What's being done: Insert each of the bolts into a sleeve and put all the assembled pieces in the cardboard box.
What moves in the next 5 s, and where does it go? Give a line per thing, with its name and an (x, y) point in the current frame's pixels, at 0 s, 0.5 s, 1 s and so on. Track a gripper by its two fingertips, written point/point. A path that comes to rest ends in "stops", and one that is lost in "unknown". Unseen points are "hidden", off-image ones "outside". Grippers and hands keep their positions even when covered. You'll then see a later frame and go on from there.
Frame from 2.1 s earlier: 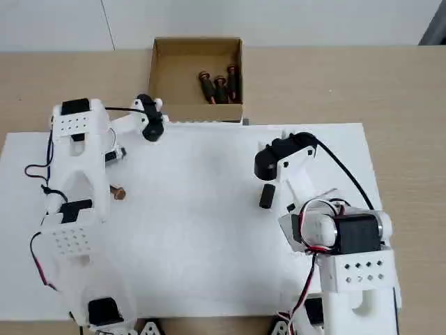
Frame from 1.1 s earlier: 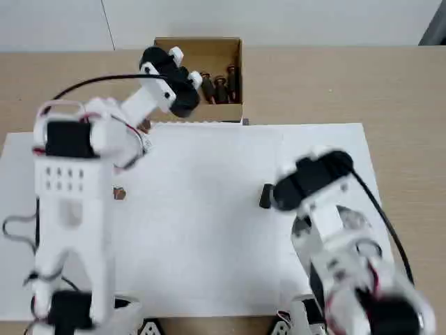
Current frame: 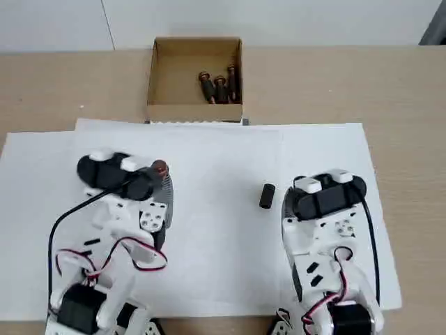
copper bolt: (157, 177) (165, 179) (172, 182) (180, 179) (184, 178) (191, 183) (198, 191) (203, 199) (209, 207) (226, 204) (244, 200)
black sleeve: (302, 186) (260, 186) (227, 201) (212, 210) (213, 211) (214, 210) hidden hidden hidden hidden hidden
left gripper: (167, 173)/(156, 171) (171, 169)/(159, 172) (173, 169)/(161, 174) (180, 166)/(167, 171) (184, 165)/(172, 171) (191, 169)/(177, 174) (198, 176)/(185, 181) (205, 186)/(191, 190) (211, 195)/(198, 199) (189, 193)/(171, 195) (168, 191)/(145, 190)
right gripper: (292, 188)/(309, 186) (250, 189)/(268, 184) (217, 205)/(234, 197) (203, 215)/(219, 205) (204, 216)/(220, 205) (206, 216)/(221, 205) (205, 216)/(221, 205) (205, 216)/(220, 205) (204, 216)/(220, 205) (220, 210)/(236, 200) (236, 203)/(252, 195)

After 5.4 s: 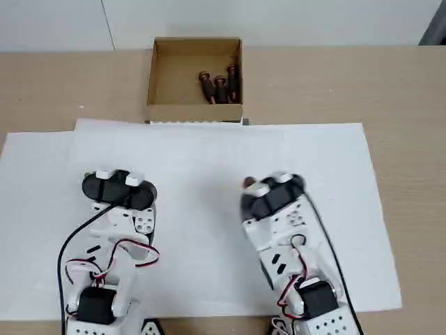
copper bolt: (256, 198) hidden hidden hidden hidden hidden hidden hidden (199, 90) stops
black sleeve: hidden hidden (254, 112) hidden hidden hidden hidden hidden (199, 89) stops
left gripper: (152, 190)/(125, 187) (153, 187)/(136, 186) stops
right gripper: (247, 198)/(264, 192) (255, 178)/(271, 172) (247, 120)/(263, 114) (226, 107)/(241, 100) (205, 97)/(218, 90) (189, 90)/(203, 81) (188, 84)/(205, 74) (195, 80)/(212, 70) (215, 78)/(234, 70) (235, 111)/(254, 106) (243, 157)/(262, 158)

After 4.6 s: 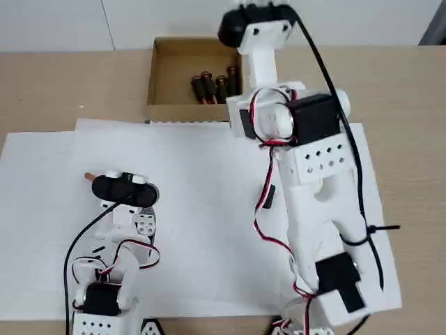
copper bolt: (105, 185) (105, 185) (105, 185) (105, 185) (105, 185) (105, 185) (105, 185) (103, 185) (98, 185) (94, 185) (94, 185)
white paper sheet: (174, 213) (174, 213) (174, 213) (174, 213) (174, 213) (174, 213) (174, 213) (172, 213) (167, 212) (163, 211) (163, 211)
left gripper: (153, 187)/(137, 186) (153, 187)/(137, 186) (153, 187)/(137, 186) (153, 187)/(137, 186) (153, 187)/(137, 186) (153, 187)/(137, 186) (153, 187)/(137, 186) (153, 187)/(137, 186) (153, 187)/(137, 186) (150, 186)/(134, 185) (137, 178)/(122, 177)
right gripper: (238, 115)/(257, 112) (245, 161)/(264, 162) (256, 183)/(276, 186) (257, 192)/(277, 196) (257, 191)/(277, 195) (257, 190)/(278, 193) (257, 191)/(277, 195) (257, 194)/(275, 197) (256, 193)/(271, 196) (258, 188)/(273, 191) (271, 188)/(287, 190)

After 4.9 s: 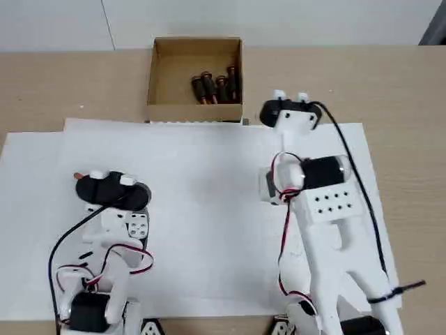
left gripper: (143, 184)/(128, 183) (121, 161)/(106, 159) (112, 168)/(100, 160) (97, 179)/(90, 165) (90, 189)/(87, 173) (89, 192)/(85, 176) (93, 192)/(89, 175) (97, 191)/(93, 175) (94, 191)/(90, 176) (94, 191)/(92, 179) (98, 191)/(96, 182)
right gripper: (269, 187)/(284, 189) (278, 189)/(293, 191) (286, 190)/(301, 193) (289, 191)/(305, 194) (289, 191)/(305, 194) (289, 191)/(304, 194) stops

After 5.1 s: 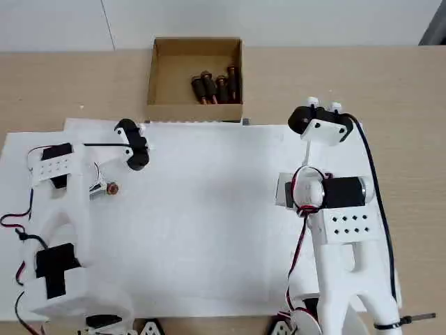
copper bolt: (95, 186) (101, 180) (112, 179) (134, 182) (142, 187) (146, 191) (149, 196) (150, 199) (152, 179) (173, 163) (181, 166)
black sleeve: hidden hidden hidden hidden hidden hidden hidden hidden hidden (309, 195) (315, 204)
left gripper: (99, 191)/(97, 182) (105, 184)/(102, 175) (116, 182)/(113, 174) (137, 186)/(134, 177) (147, 189)/(142, 181) (152, 192)/(146, 184) (158, 195)/(149, 188) (158, 197)/(152, 190) (160, 176)/(154, 170) (183, 159)/(176, 153) (196, 158)/(185, 152)
right gripper: (286, 192)/(301, 195) (286, 192)/(301, 195) (286, 192)/(301, 195) (286, 192)/(301, 195) (286, 192)/(302, 195) (287, 191)/(302, 195) (288, 191)/(303, 195) (288, 191)/(303, 195) (290, 188)/(305, 192) (298, 192)/(316, 195) (306, 205)/(324, 204)

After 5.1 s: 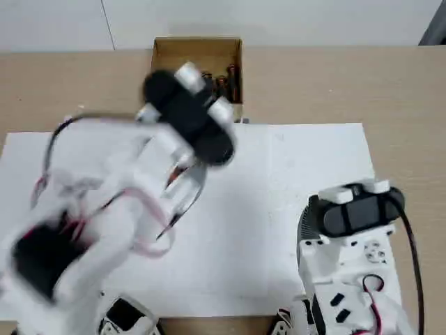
copper bolt: (181, 167) (124, 183) (123, 197) (142, 187) (160, 184) (178, 181) (186, 185) (193, 193) (200, 205) (206, 215) (210, 217)
black sleeve: (316, 206) (312, 206) (295, 195) (254, 197) (234, 206) (214, 214) (213, 213) hidden hidden hidden hidden
left gripper: (197, 159)/(186, 152) (132, 179)/(118, 178) (129, 185)/(111, 188) (144, 172)/(128, 178) (162, 169)/(146, 176) (180, 167)/(165, 173) (186, 169)/(172, 175) (194, 178)/(179, 183) (202, 190)/(187, 195) (209, 201)/(192, 204) (212, 204)/(188, 199)
right gripper: (307, 207)/(325, 206) (302, 208)/(321, 205) (285, 197)/(303, 193) (245, 201)/(261, 194) (225, 211)/(241, 201) (206, 220)/(221, 209) (205, 219)/(220, 208) (204, 220)/(219, 209) stops

